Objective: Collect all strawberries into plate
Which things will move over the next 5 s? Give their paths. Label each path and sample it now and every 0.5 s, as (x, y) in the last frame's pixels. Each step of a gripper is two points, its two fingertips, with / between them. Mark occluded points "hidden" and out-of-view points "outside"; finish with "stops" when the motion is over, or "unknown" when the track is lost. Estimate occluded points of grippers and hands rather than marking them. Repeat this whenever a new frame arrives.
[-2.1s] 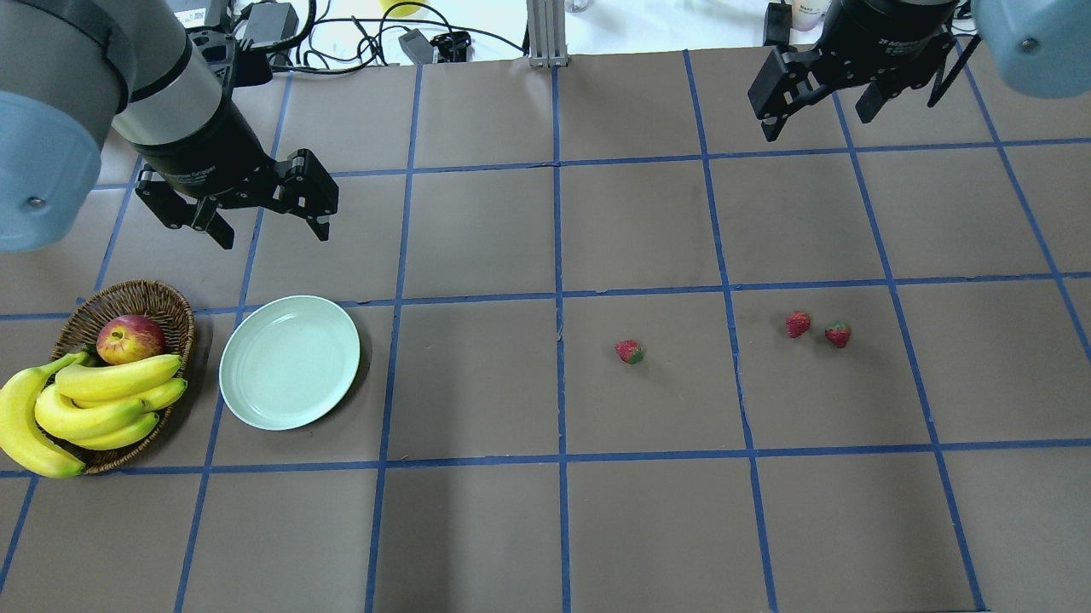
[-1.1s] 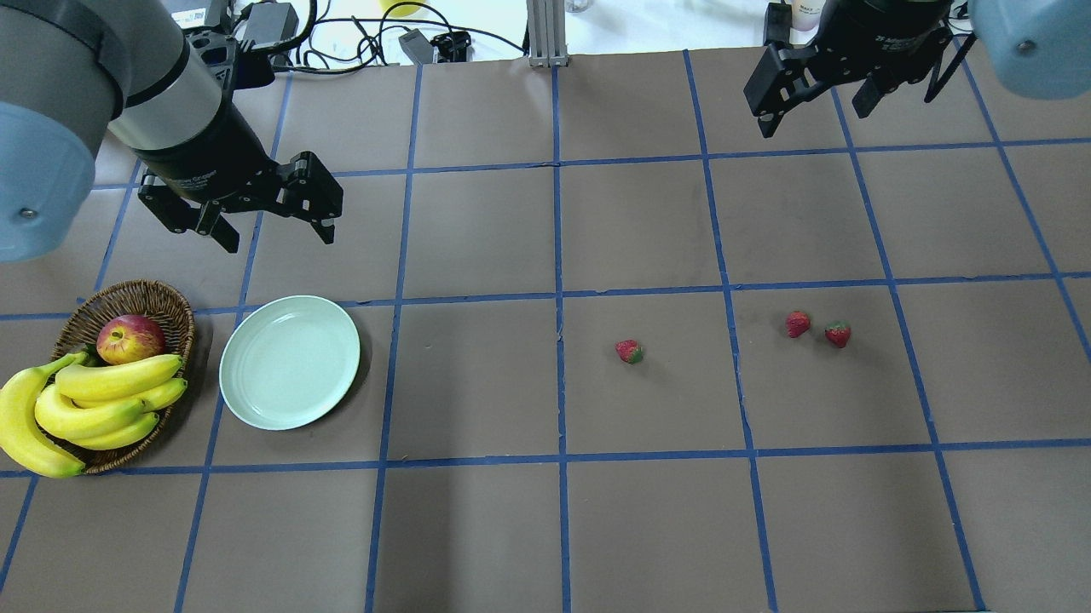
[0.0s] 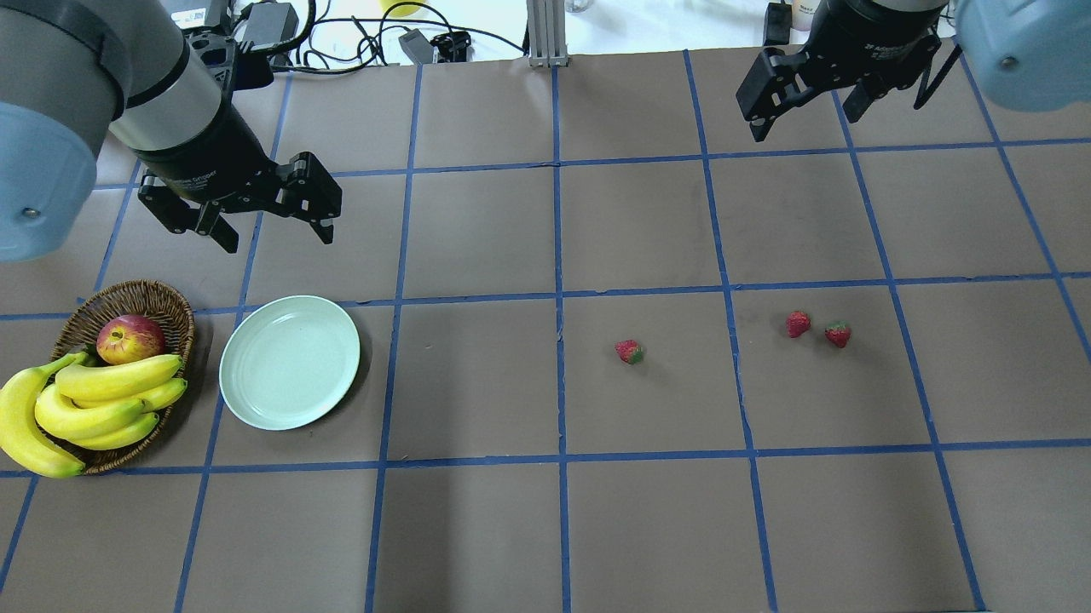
red strawberry: (629, 351) (629, 351) (629, 351) (629, 351) (629, 351) (632, 349) (582, 356) (515, 365) (474, 370) stops
robot's right gripper: (759, 133)/(845, 116) (749, 138)/(834, 121) (644, 235)/(717, 221) (604, 329)/(666, 315) (604, 356)/(661, 343) (613, 351)/(647, 343) (603, 330)/(624, 328) (510, 351)/(531, 351) (467, 366)/(488, 367) (462, 330)/(510, 331) (604, 257)/(672, 257)

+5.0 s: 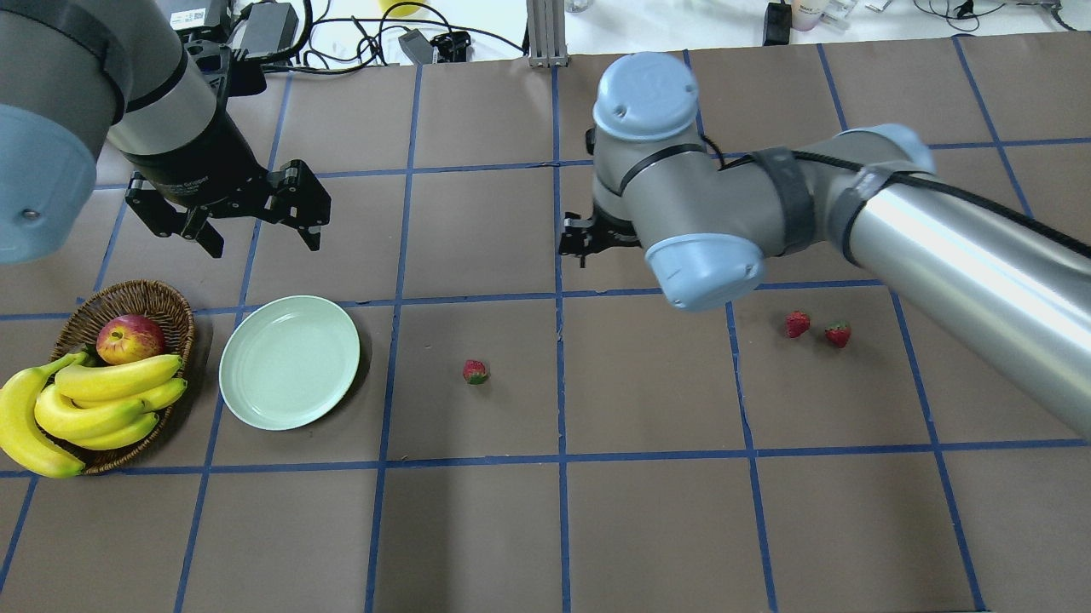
red strawberry: (798, 324) (798, 324) (798, 324) (798, 324) (795, 324) (794, 321) (771, 286) (645, 291) (553, 318) (528, 341) (511, 356)
robot's right gripper: (588, 261)/(656, 261) (745, 259)/(814, 255) (767, 298)/(833, 307) (758, 308)/(821, 325) (760, 316)/(816, 330) (779, 323)/(801, 328) (773, 292)/(795, 296) (628, 280)/(650, 278) (507, 344)/(529, 341) (502, 363)/(523, 359) (515, 315)/(573, 305)

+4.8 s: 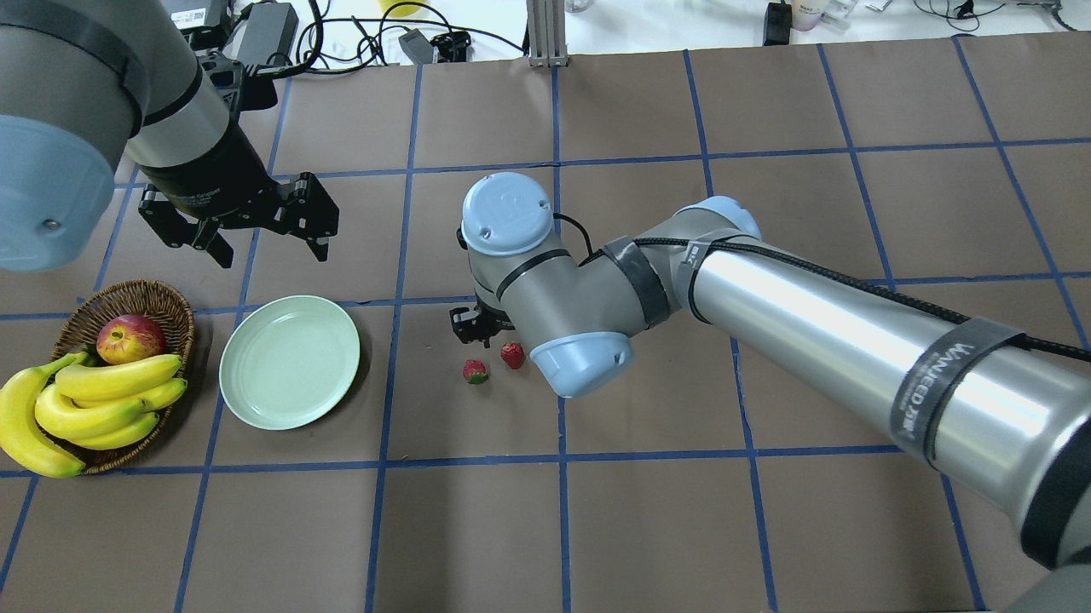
red strawberry: hidden (837, 334) (837, 334) (837, 334) (837, 334) (838, 331) (840, 322) (710, 293) hidden hidden hidden
robot's right gripper: (494, 340)/(535, 332) (626, 270)/(692, 258) (795, 279)/(861, 268) (807, 320)/(869, 306) (813, 335)/(874, 323) (814, 341)/(864, 333) (826, 330)/(848, 328) (712, 295)/(735, 295) (548, 330)/(570, 332) (520, 355)/(541, 357) (525, 358)/(537, 359)

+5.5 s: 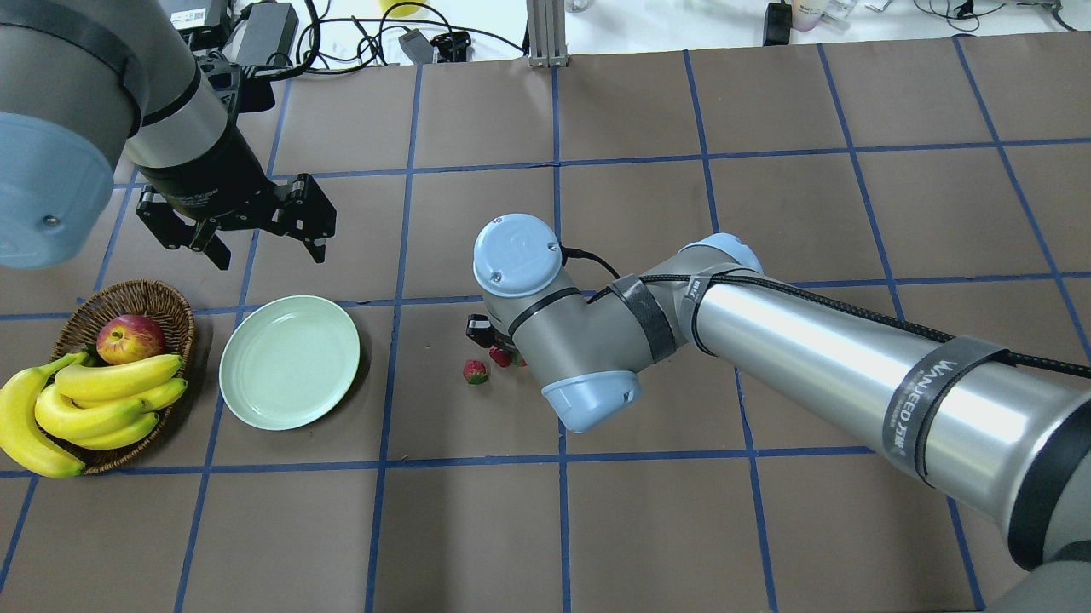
red strawberry: (476, 371) (476, 371) (476, 371) (476, 371) (476, 371) (476, 371) (476, 371) (476, 371) (467, 361) (452, 343) (429, 324)
robot's left gripper: (232, 263)/(319, 256) (232, 263)/(319, 255) (230, 266)/(317, 259) (227, 265)/(314, 257) (261, 277)/(344, 264) (360, 320)/(431, 302) (410, 365)/(475, 346) (437, 382)/(496, 365) (452, 389)/(499, 375) (469, 379)/(488, 374) (431, 338)/(451, 334)
robot's right gripper: (512, 348)/(541, 352) (485, 343)/(547, 350) (523, 297)/(590, 302) (679, 188)/(758, 186) (808, 72)/(906, 65) (766, 122)/(864, 111) (754, 119)/(850, 107) (756, 114)/(852, 102) (756, 108)/(852, 97) stops

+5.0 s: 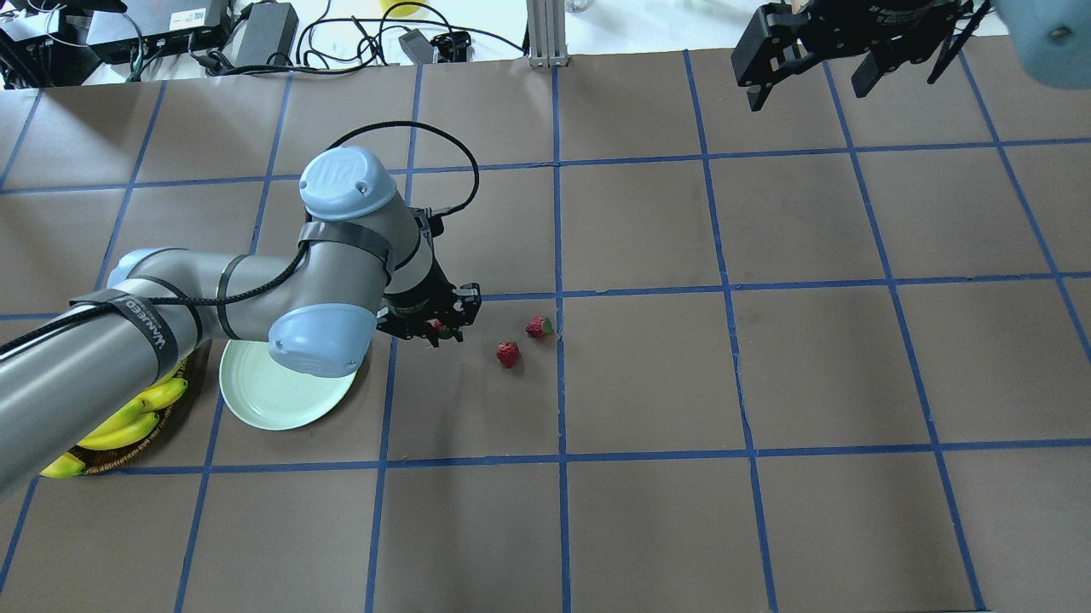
red strawberry: (438, 327) (324, 310) (260, 326) (254, 337) (266, 339) (266, 339) (266, 339) (266, 339) hidden hidden (266, 339)
red strawberry: (506, 354) (506, 354) (506, 354) (506, 354) (506, 354) (506, 354) (506, 354) (506, 354) (506, 354) (490, 348) (399, 312)
robot's left gripper: (438, 341)/(458, 337) (318, 321)/(339, 319) (245, 348)/(267, 347) (240, 357)/(265, 356) (241, 331)/(305, 324) (329, 308)/(392, 297) (424, 318)/(484, 309) (465, 332)/(521, 328) (481, 349)/(525, 346) (496, 349)/(516, 348) (422, 314)/(444, 311)

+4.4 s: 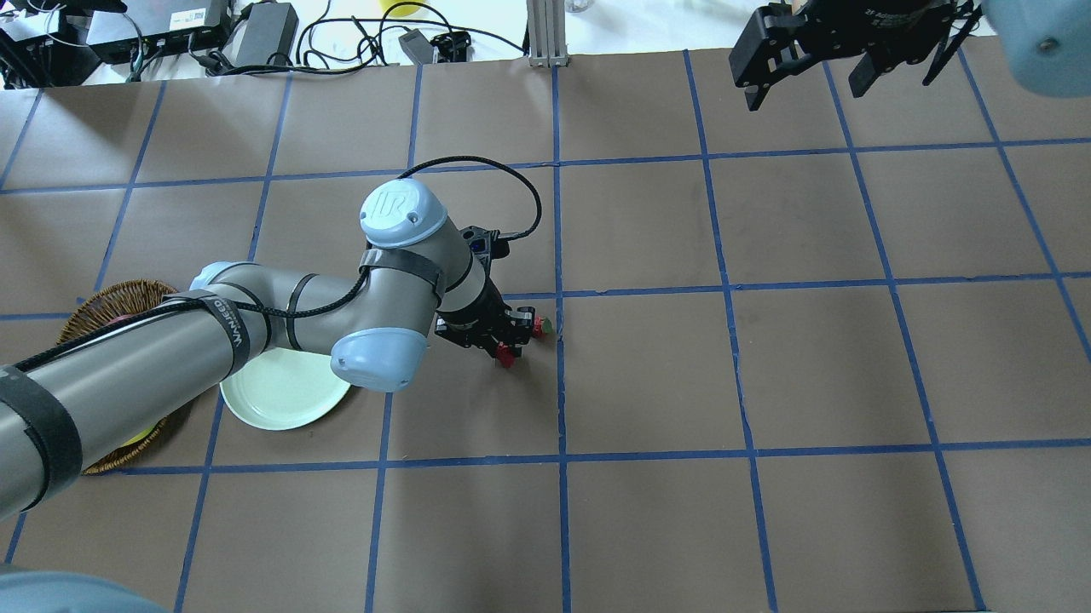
red strawberry: (506, 354) (416, 318) (330, 309) (270, 346) (257, 370) (257, 381) (273, 373) stops
robot's left gripper: (497, 352)/(517, 350) (446, 322)/(467, 320) (309, 302)/(332, 300) (263, 351)/(285, 348) (254, 363)/(279, 361) (236, 325)/(300, 318) (331, 285)/(394, 271) (450, 280)/(510, 265) (498, 312)/(554, 300) (512, 328)/(564, 318) (528, 328)/(556, 323)

